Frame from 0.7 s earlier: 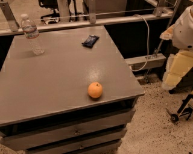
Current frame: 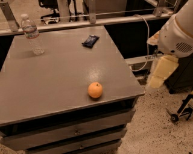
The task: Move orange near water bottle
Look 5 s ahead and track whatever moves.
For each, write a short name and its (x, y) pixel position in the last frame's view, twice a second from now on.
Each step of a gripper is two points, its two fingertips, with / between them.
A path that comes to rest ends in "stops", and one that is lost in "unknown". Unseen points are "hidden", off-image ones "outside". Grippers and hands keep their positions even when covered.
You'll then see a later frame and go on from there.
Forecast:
orange: (95, 90) (95, 90) (95, 90) (95, 90) (95, 90) (95, 89) (100, 82) (105, 73) (97, 65) (82, 54) (67, 48)
robot gripper: (149, 90)/(148, 42) (130, 94)/(133, 48) (115, 99)/(120, 55) (103, 104)/(109, 62) (94, 102)/(101, 71) (90, 99)/(95, 79) (94, 89)/(98, 74) (99, 80)/(102, 66) (92, 72)/(95, 58) (76, 61)/(81, 48) (62, 55)/(66, 43)

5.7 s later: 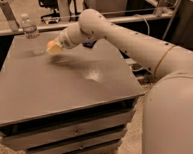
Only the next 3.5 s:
orange: (52, 47) (50, 47) (48, 48) (48, 48) stops
robot gripper: (47, 52)/(52, 42) (45, 52)/(50, 42) (43, 52)/(48, 43) (41, 55)/(50, 40) (39, 58)/(52, 38) (38, 60)/(55, 36) (50, 58)/(66, 33) (60, 56)/(75, 31)

